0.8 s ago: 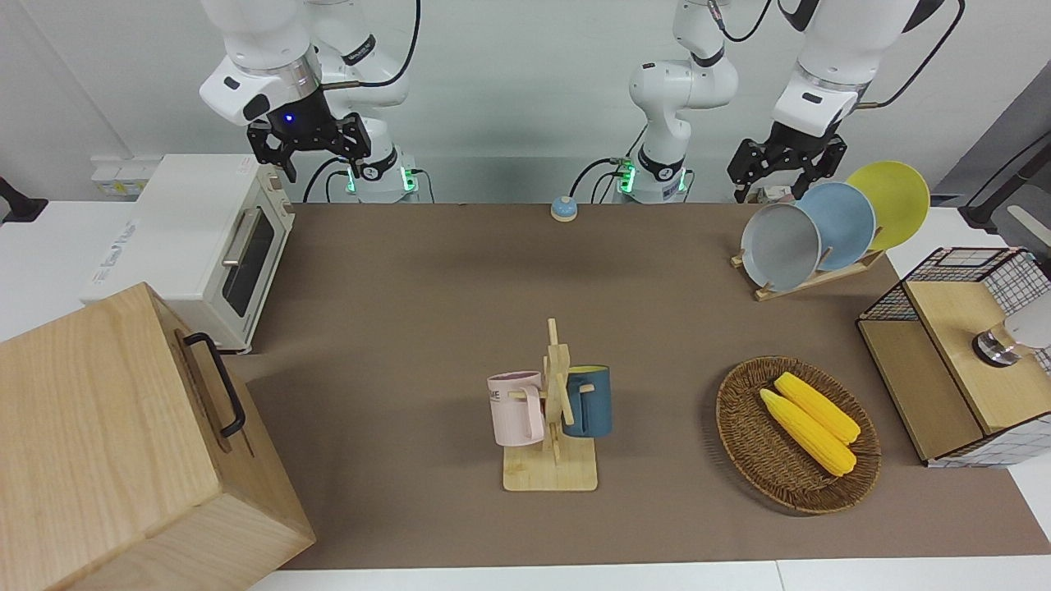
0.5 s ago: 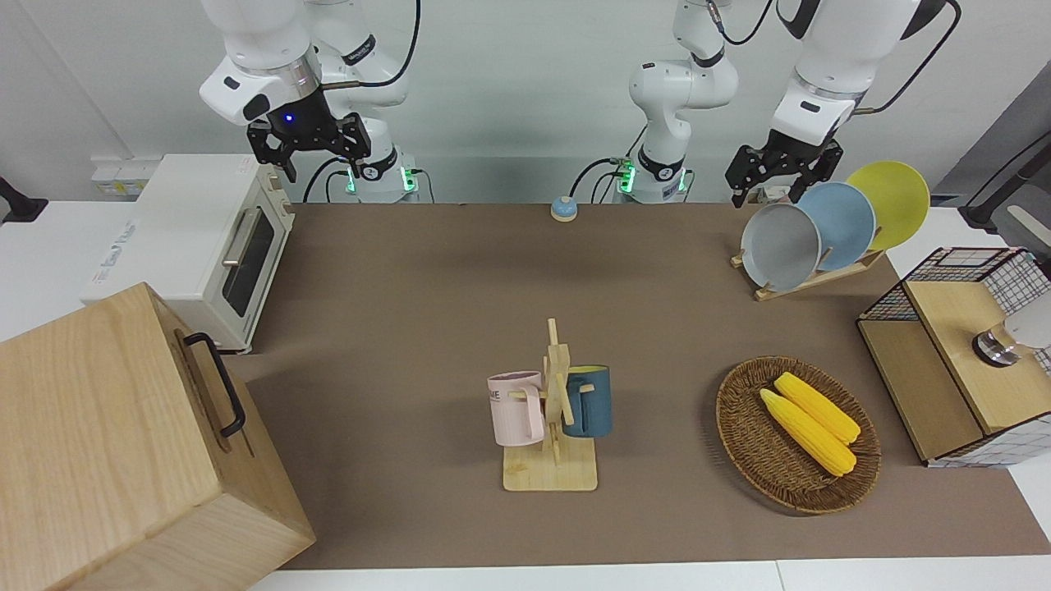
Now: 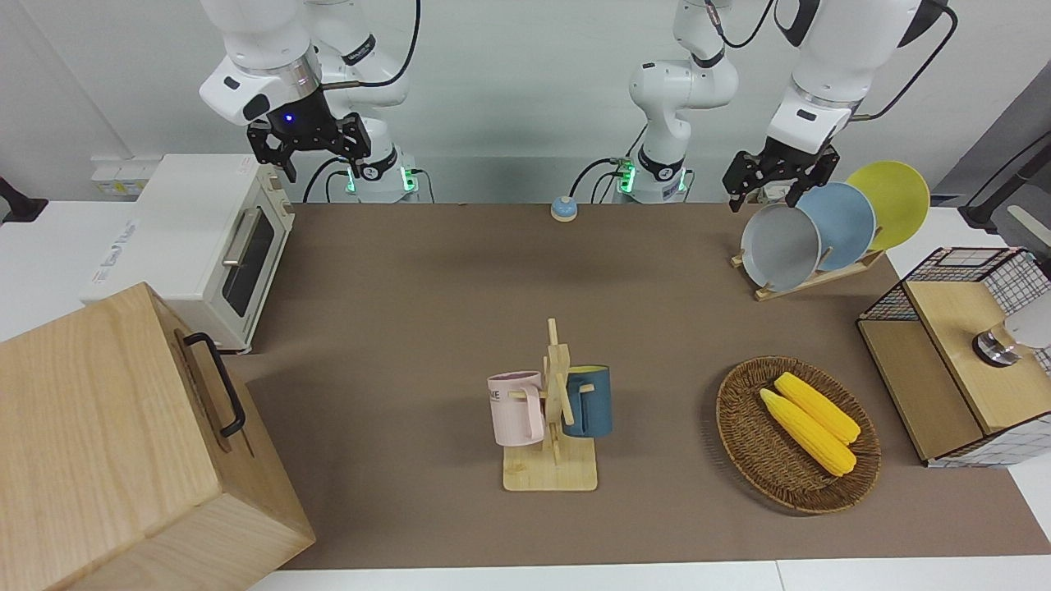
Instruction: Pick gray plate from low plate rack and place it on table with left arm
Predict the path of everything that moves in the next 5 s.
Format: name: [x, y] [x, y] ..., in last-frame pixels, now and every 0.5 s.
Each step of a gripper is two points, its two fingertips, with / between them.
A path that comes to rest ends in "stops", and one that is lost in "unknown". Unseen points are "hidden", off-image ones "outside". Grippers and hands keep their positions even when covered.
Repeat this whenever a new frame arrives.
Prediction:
gray plate: [782, 246] [782, 246] [782, 246] [782, 246] [782, 246] [782, 246] [780, 246] [779, 243] [731, 241] [687, 246] [658, 272]
robot's left gripper: [736, 208]/[788, 203] [746, 216]/[798, 207] [766, 216]/[818, 201] [779, 223]/[827, 208] [790, 225]/[818, 216] [794, 229]/[821, 220] [805, 227]/[811, 225] [806, 220]/[812, 218] [787, 203]/[793, 201] [716, 229]/[722, 228] [686, 256]/[691, 256]

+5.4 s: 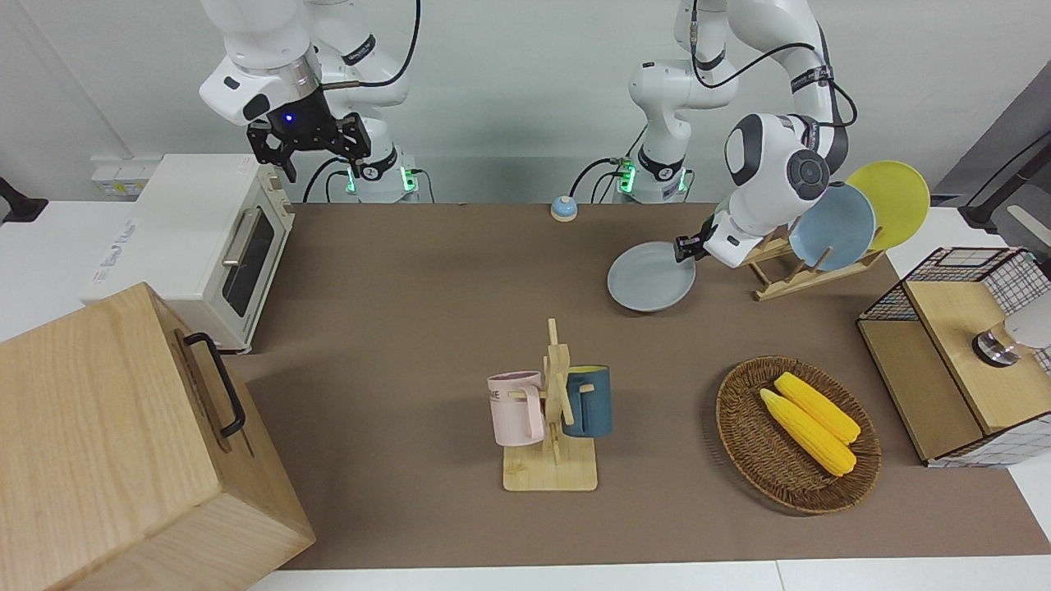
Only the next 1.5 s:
robot's left gripper: [679, 258]/[695, 256] [687, 258]/[727, 253] [731, 236]/[779, 231] [741, 218]/[793, 215]

